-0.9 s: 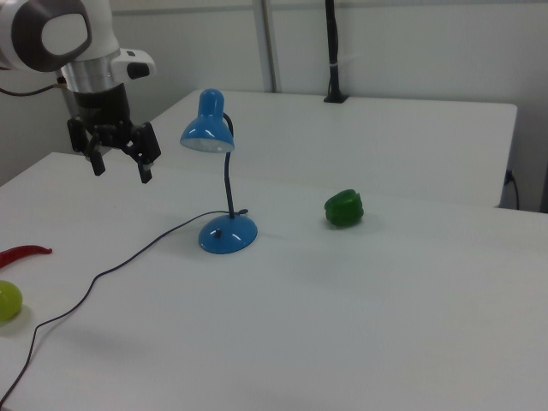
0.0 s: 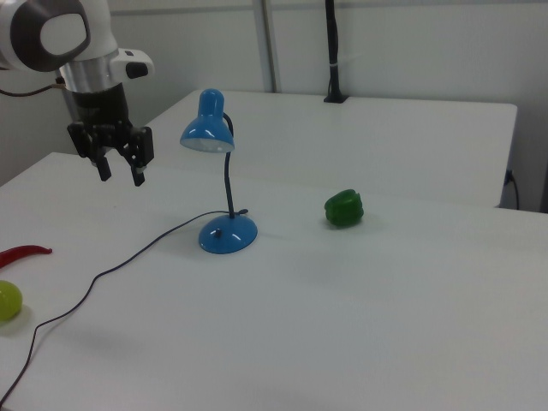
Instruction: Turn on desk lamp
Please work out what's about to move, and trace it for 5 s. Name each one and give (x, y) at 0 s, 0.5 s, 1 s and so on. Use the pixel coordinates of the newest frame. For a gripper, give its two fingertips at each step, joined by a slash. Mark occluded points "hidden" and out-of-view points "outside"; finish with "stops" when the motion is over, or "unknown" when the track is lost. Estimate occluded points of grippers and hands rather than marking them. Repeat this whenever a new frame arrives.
gripper: (151, 182)/(120, 178) (136, 187)/(136, 187) (139, 199)/(138, 199) (153, 220)/(153, 220) (179, 228)/(179, 228) (204, 230)/(204, 230) (222, 229)/(222, 229) (229, 232)/(229, 232) (230, 229)/(229, 229) (231, 231)/(230, 231) (234, 227)/(234, 227)

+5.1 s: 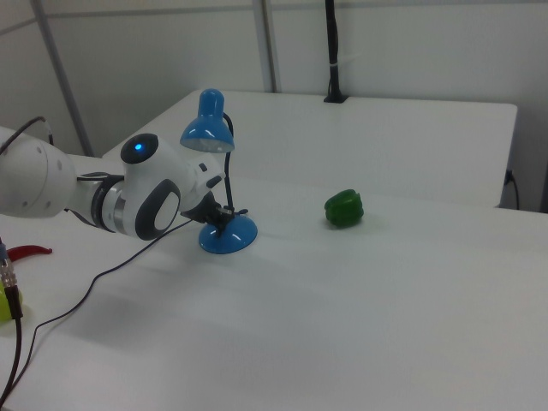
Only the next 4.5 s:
gripper: (234, 227)/(234, 227) (231, 228)/(231, 228) (230, 227)/(229, 227) (230, 227)/(230, 227) (231, 228)/(230, 228) (230, 228)/(230, 228) (212, 236)/(211, 236) (171, 256)/(167, 255) (145, 218)/(113, 211) (149, 184)/(116, 173)

